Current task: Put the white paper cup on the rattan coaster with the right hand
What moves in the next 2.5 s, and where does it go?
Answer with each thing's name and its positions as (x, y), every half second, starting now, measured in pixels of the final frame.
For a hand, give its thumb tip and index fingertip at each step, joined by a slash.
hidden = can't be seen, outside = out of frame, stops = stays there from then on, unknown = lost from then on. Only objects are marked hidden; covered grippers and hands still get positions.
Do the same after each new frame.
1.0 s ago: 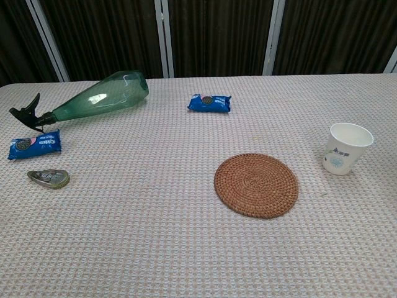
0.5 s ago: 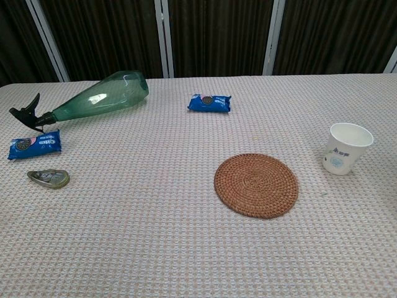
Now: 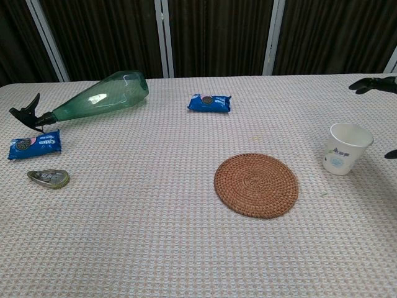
white paper cup: (346, 148) (346, 148) (335, 146) (287, 139) (263, 161) (261, 161)
right robot hand: (385, 156)/(349, 88) (360, 161)/(330, 108) (340, 149)/(321, 120) (294, 143)/(271, 112) (278, 162)/(253, 126) (319, 155)/(278, 79)

